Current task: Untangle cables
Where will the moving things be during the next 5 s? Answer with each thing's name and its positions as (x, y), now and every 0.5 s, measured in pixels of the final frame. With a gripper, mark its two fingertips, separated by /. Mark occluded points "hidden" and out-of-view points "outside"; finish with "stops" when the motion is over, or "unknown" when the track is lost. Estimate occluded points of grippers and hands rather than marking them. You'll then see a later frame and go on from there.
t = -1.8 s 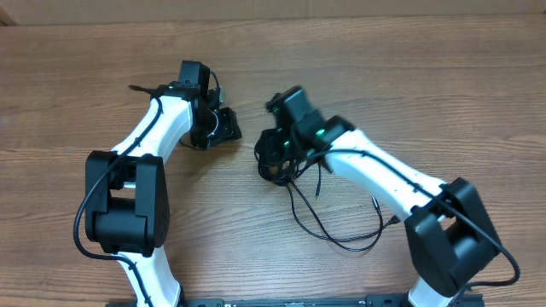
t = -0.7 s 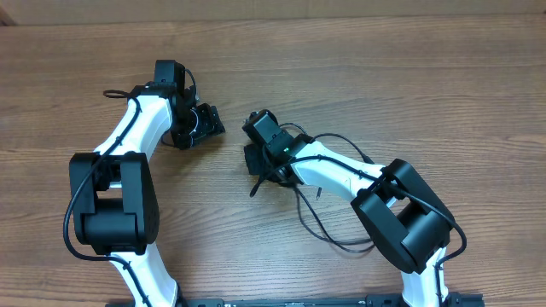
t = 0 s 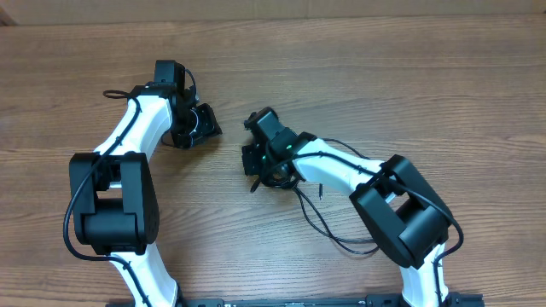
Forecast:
tangled black cables: (299, 188) (312, 185) (320, 184) (325, 184) (330, 184) (323, 187) (298, 189) stops
robot's left gripper: (205, 140)/(220, 132) (207, 139)/(221, 132) (207, 139)/(221, 133) (207, 140)/(221, 133) (207, 140)/(221, 133) (207, 140)/(221, 133) (210, 139)/(223, 133) (213, 138)/(222, 134) (234, 131)/(238, 130) (222, 134)/(230, 131) (212, 137)/(224, 132)
robot's right gripper: (249, 159)/(249, 159) (273, 142)/(273, 142) (290, 144)/(292, 145) (298, 135)/(298, 135) (307, 143)/(307, 143) (290, 149)/(290, 149) (258, 163)/(258, 163) (254, 162)/(255, 161) (270, 138)/(273, 139) (261, 169)/(270, 169) (266, 182)/(285, 177)

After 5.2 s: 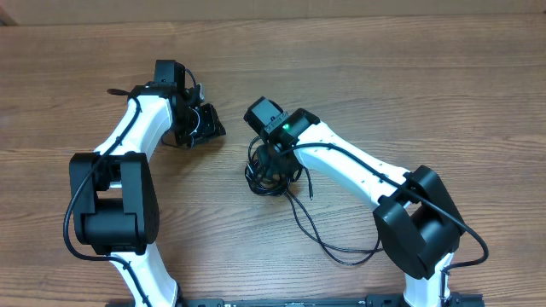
robot's left gripper: (211, 138)/(224, 132) (211, 138)/(224, 132) (212, 138)/(224, 132) (225, 139)/(239, 134) (246, 150)/(258, 150) (236, 152)/(251, 152) (230, 161)/(250, 155) (249, 181)/(260, 178) (249, 178)/(257, 175) (250, 176)/(250, 176) (248, 174)/(249, 174)
robot's right gripper: (270, 164)/(294, 159) (268, 171)/(268, 171) (272, 177)/(284, 175) (293, 167)/(313, 171) (291, 182)/(297, 184) (296, 170)/(296, 170) (297, 164)/(302, 166) (295, 162)/(300, 163) (294, 162)/(301, 164) (297, 166)/(304, 169) (295, 177)/(305, 180)

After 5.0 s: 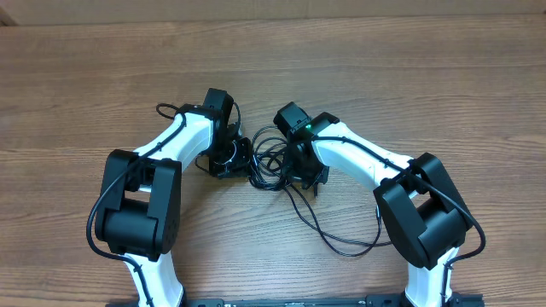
robot's left gripper: (248, 174)/(249, 174) (245, 174)/(245, 174) (231, 171)/(232, 171) (228, 171)/(230, 170) (221, 171)/(234, 167) (234, 169)/(248, 166) (244, 168)/(245, 168) stops
robot's right gripper: (295, 177)/(305, 180) (302, 181)/(305, 182) (314, 178)/(314, 178) (308, 161)/(326, 161) (288, 184)/(308, 188) (287, 183)/(291, 184) (287, 193)/(287, 193) (296, 188)/(296, 188) (298, 150)/(298, 150) (302, 133)/(315, 138) (299, 173)/(306, 175)

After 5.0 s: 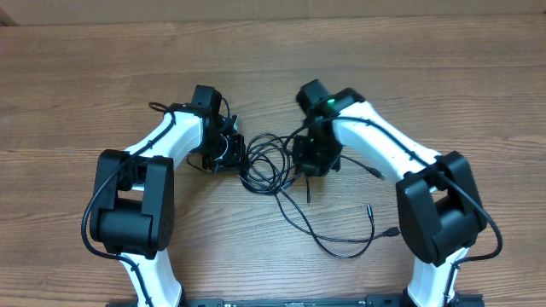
robot's right gripper: (299, 173)/(306, 175) (278, 182)/(285, 183) (282, 183)/(288, 184) (281, 182)/(287, 183) (275, 184)/(286, 185) (275, 185)/(292, 188) (282, 180)/(292, 182) (283, 179)/(289, 180) (282, 177)/(287, 178) (279, 175)/(286, 177) (281, 180)/(281, 180)

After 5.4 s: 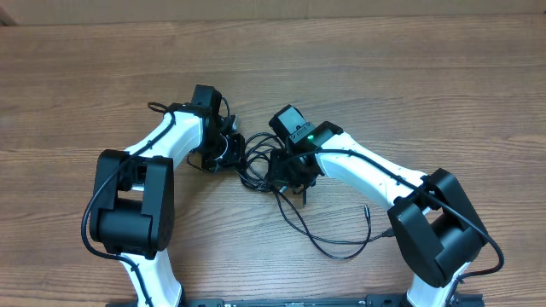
robot's left gripper: (244, 167)/(244, 167) (243, 167)/(244, 167) (242, 167)/(244, 167) (241, 167)/(244, 167) (240, 167)/(247, 165) (242, 167)/(242, 167) (242, 167)/(242, 167) (241, 167)/(243, 167) (241, 167)/(243, 167) (242, 175)/(242, 175) (235, 160)/(235, 160)
robot's right gripper: (279, 181)/(279, 181) (298, 184)/(298, 184) (291, 179)/(301, 180) (284, 173)/(294, 174) (290, 178)/(291, 178) (285, 178)/(285, 178) (292, 199)/(292, 199) (299, 161)/(299, 161) (294, 136)/(294, 136) (302, 138)/(303, 139) (289, 141)/(326, 146)

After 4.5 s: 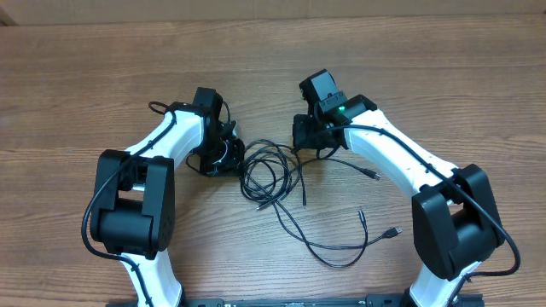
tangled black cables: (288, 188) (280, 181) (268, 179) (263, 178) (262, 180) (261, 182) (260, 183) (260, 182) (261, 173) (261, 164) (270, 146)
robot's left gripper: (242, 175)/(242, 175) (235, 160)/(235, 160) (209, 158)/(209, 157) (222, 148)/(222, 148) (194, 150)/(221, 147) (216, 179)/(225, 176) (213, 193)/(225, 186) (224, 198)/(226, 197) (217, 175)/(217, 174) (213, 116)/(213, 116) (235, 84)/(235, 84)
robot's right gripper: (302, 138)/(303, 139) (289, 141)/(326, 146) (293, 138)/(330, 144) (292, 138)/(330, 144) (293, 138)/(330, 144) (292, 138)/(330, 144) (292, 138)/(330, 144) (292, 138)/(330, 144) (292, 138)/(330, 144) (279, 137)/(313, 143) (261, 130)/(290, 135)

